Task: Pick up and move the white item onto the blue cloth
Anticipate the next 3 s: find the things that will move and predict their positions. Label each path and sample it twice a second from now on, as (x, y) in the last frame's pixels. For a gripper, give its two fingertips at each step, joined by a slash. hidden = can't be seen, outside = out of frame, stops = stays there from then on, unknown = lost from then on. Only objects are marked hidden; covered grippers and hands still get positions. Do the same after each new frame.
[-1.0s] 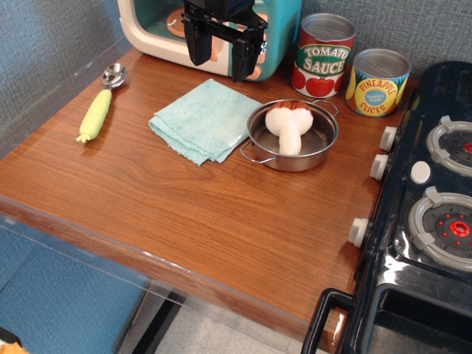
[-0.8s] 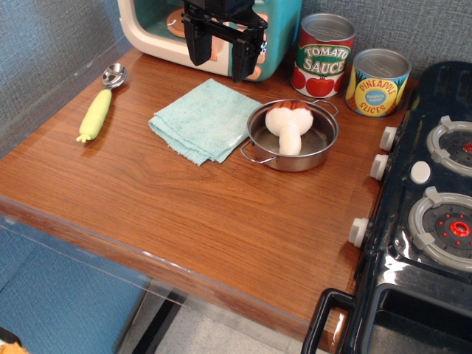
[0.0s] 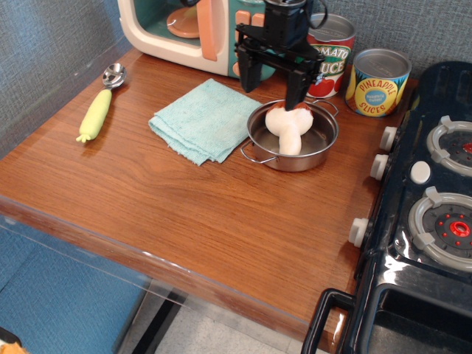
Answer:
white plush mushroom with brown cap: (289, 125) (293, 126) (299, 128) (288, 93) (233, 71) (224, 83) (215, 95)
black robot gripper: (249, 91)/(291, 109) (271, 104)/(309, 118) (285, 114)/(313, 126) (275, 71)/(298, 82) (223, 49)/(242, 61) (205, 53)/(232, 69) (187, 57)/(223, 77)

